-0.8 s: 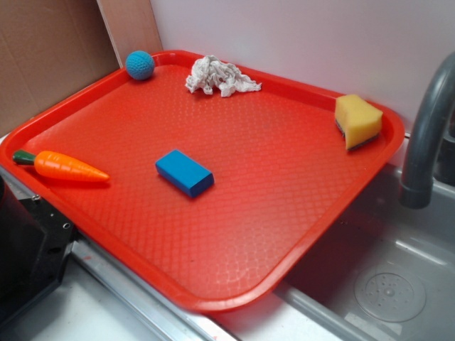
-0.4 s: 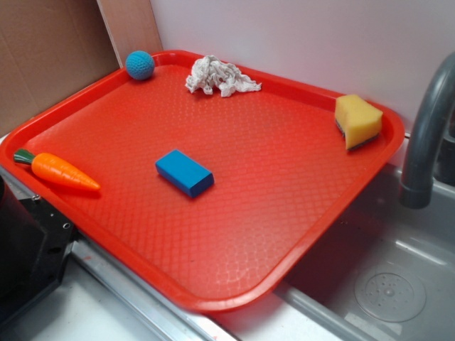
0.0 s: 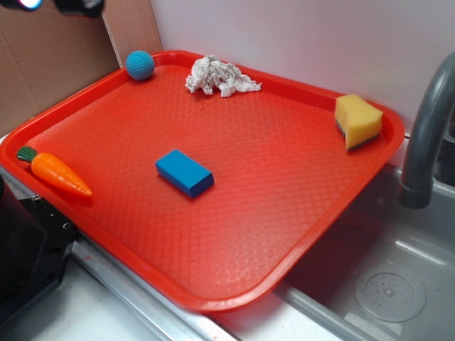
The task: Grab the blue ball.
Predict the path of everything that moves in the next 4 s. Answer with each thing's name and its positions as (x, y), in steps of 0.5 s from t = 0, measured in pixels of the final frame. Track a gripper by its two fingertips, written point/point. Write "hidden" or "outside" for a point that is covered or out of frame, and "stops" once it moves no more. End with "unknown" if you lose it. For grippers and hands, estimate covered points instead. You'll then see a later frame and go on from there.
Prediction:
blue dimpled ball: (140, 65) (140, 65) (140, 65) (140, 65) (140, 65) (140, 65) (138, 60) (132, 46) (126, 33)
robot's right gripper: (36, 8)/(86, 12) (50, 31)/(103, 20) (60, 39)/(113, 27) (93, 44)/(142, 34) (111, 68)/(154, 62) (123, 73)/(164, 68) (125, 69)/(160, 64) (129, 70)/(151, 67) (116, 38)/(137, 35)

